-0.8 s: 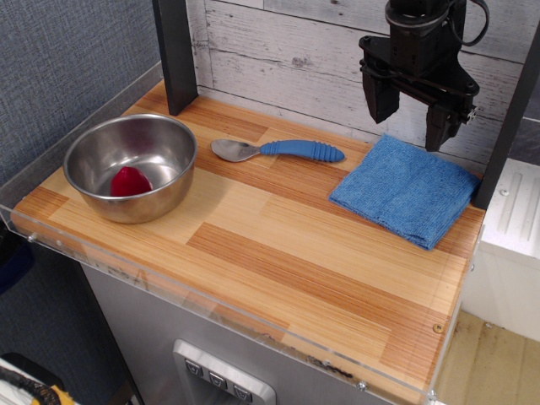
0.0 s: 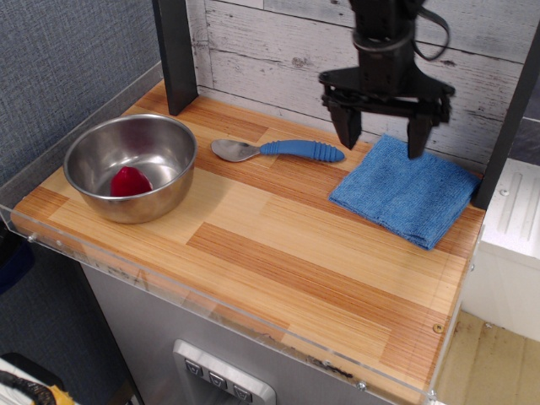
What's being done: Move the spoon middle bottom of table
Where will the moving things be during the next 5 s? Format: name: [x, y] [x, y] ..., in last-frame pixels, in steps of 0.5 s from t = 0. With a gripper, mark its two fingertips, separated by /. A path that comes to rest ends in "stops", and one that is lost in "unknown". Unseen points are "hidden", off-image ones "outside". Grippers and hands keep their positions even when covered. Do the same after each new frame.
spoon with blue handle: [278, 150] [278, 150] [278, 150] [279, 149] [280, 147] [280, 146] [283, 146] [291, 142] [301, 109] [306, 105] [307, 125]
black robot gripper: [349, 149]/[414, 158] [330, 143]/[386, 134] [311, 137]/[358, 110] [299, 142]/[339, 108] [293, 154]/[327, 121] [289, 165]/[316, 133] [295, 165]/[311, 144] [304, 159]/[315, 143] [314, 128]/[326, 112] [317, 128]/[332, 110] [316, 153]/[337, 132]

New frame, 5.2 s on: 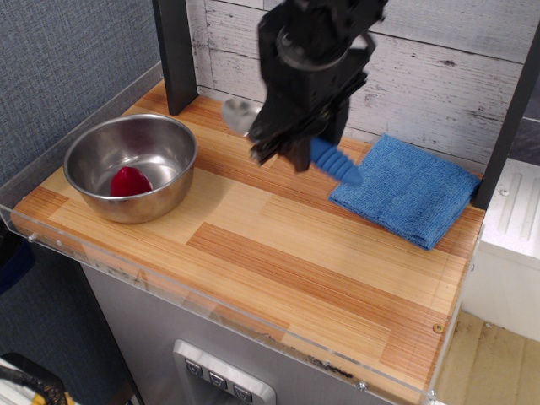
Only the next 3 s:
spoon with blue handle: [292, 142] [245, 211] [252, 262] [266, 271] [269, 267] stops
black robot gripper: [301, 171]/[324, 150] [252, 241]/[279, 217] [259, 293]/[287, 267] [270, 301]/[300, 276] [271, 299]/[320, 260] [270, 285]/[323, 243] [280, 224]/[337, 179]

